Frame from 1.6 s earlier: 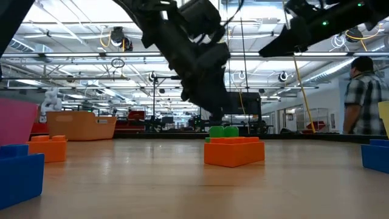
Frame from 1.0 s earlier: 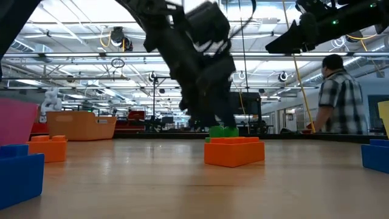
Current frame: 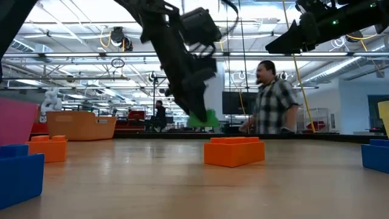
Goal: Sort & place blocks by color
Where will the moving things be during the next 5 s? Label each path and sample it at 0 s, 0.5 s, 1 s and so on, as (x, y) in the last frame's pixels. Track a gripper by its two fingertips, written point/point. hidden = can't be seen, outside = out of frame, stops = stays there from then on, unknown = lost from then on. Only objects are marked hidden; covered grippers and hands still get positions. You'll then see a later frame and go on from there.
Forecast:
green block: (203, 119) (158, 114) (112, 108) (85, 105) hidden hidden hidden hidden hidden hidden hidden
small orange block: (46, 149) (46, 149) (46, 149) (46, 149) (46, 149) (46, 149) (46, 149) (46, 149) (46, 149) (46, 149) (59, 149)
robot's left gripper: (199, 121)/(204, 121) (140, 73)/(144, 75) (97, 91)/(101, 94) (81, 104)/(93, 111) (105, 92)/(121, 95) (140, 70)/(151, 64) (141, 39)/(147, 16) (128, 70)/(108, 52) (82, 102)/(25, 96) (89, 122)/(34, 122) (89, 149)/(30, 153)
robot's right gripper: (266, 48)/(269, 51) (267, 48)/(269, 51) (266, 47)/(269, 51) (266, 47)/(269, 50) (266, 47)/(269, 50) (267, 48)/(269, 51) (266, 47)/(269, 50) (268, 46)/(268, 51) (270, 38)/(267, 46) (273, 39)/(269, 47) (273, 39)/(269, 47)

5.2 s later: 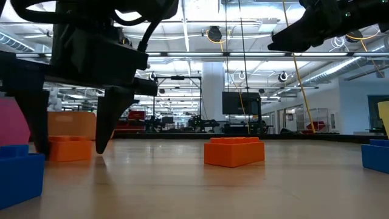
small orange block: (67, 149) (94, 147) (187, 92) (239, 64) (242, 56) (240, 56) (245, 63) (269, 74) (331, 72) (379, 67) hidden
robot's left gripper: (100, 153)/(46, 160) (106, 152)/(84, 155) (194, 98)/(188, 97) (242, 65)/(245, 65) (243, 55)/(247, 57) (243, 53)/(247, 56) (243, 52)/(248, 55) (234, 52)/(244, 61) (230, 63)/(239, 68) (240, 63)/(248, 62) (239, 62)/(247, 57)
robot's right gripper: (273, 39)/(269, 46) (274, 37)/(270, 45) (280, 40)/(271, 47) (272, 31)/(268, 43) (253, 36)/(257, 51) (241, 46)/(248, 60) (239, 51)/(243, 59) (257, 73)/(259, 75) (315, 48)/(309, 56) outside outside

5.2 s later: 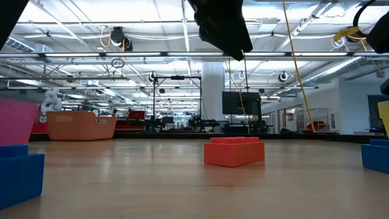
blue block: (380, 156) (380, 156) (380, 156) (380, 156) (380, 156) (380, 156) (380, 156) (379, 156) (370, 154) (312, 96) (257, 28)
robot's left gripper: (241, 59)/(248, 51) (237, 51)/(247, 29) (232, 46)/(242, 17) (264, 56)/(281, 33) (244, 51)/(258, 26) (206, 57)/(216, 37) (203, 60)/(212, 39) (202, 55)/(210, 32) (203, 54)/(212, 30) (207, 49)/(215, 25) (224, 25)/(229, 8)
robot's right gripper: outside outside outside outside/(331, 22) (383, 61)/(327, 77) (372, 90)/(322, 102) outside/(370, 115) outside/(376, 157) outside/(350, 158) (322, 116)/(308, 115) (236, 4)/(233, 12)

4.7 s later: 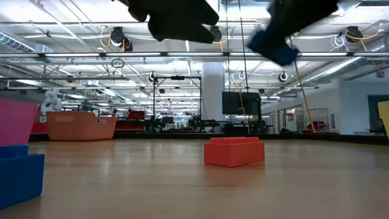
blue block: (272, 47) (246, 14) hidden hidden hidden hidden (115, 17) (47, 21) hidden hidden hidden
robot's left gripper: (213, 40)/(216, 22) (225, 29)/(230, 11) (233, 11)/outside outside outside (227, 20)/(234, 7) (176, 36)/(179, 25) (34, 48)/(25, 32) outside outside outside
robot's right gripper: (267, 55)/(261, 57) outside/(225, 2) outside outside outside outside outside outside outside stops

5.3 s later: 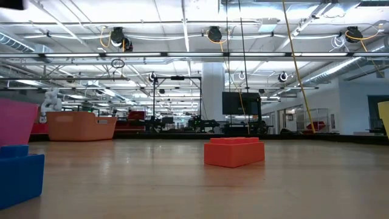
blue block: (16, 176) (16, 176) (16, 176) (16, 176) (16, 176) (16, 176) (16, 176) (16, 176) (25, 144) (35, 103) (45, 62)
robot's left gripper: outside outside outside outside outside outside outside outside (13, 185)/outside (18, 194)/outside (58, 84)/(42, 79)
robot's right gripper: outside outside outside outside outside outside outside outside outside outside/(270, 1) outside/(270, 1)

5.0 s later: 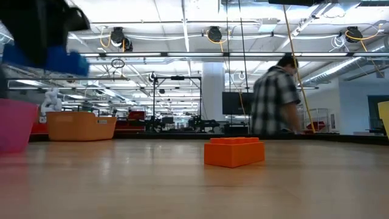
robot's left gripper: (56, 76)/(41, 70) outside outside outside (132, 58)/(130, 45) (187, 20)/(187, 7) (176, 14)/outside (174, 8)/outside (173, 6)/outside (173, 6)/outside (173, 10)/outside
robot's right gripper: outside/(270, 1) outside/(270, 3) outside/(270, 3) outside/(270, 5) (265, 4)/(258, 17) (269, 39)/(246, 50) (245, 99)/(221, 102) (243, 128)/(221, 128) (246, 142)/(224, 138) (252, 150)/(232, 146) (256, 152)/(244, 149)

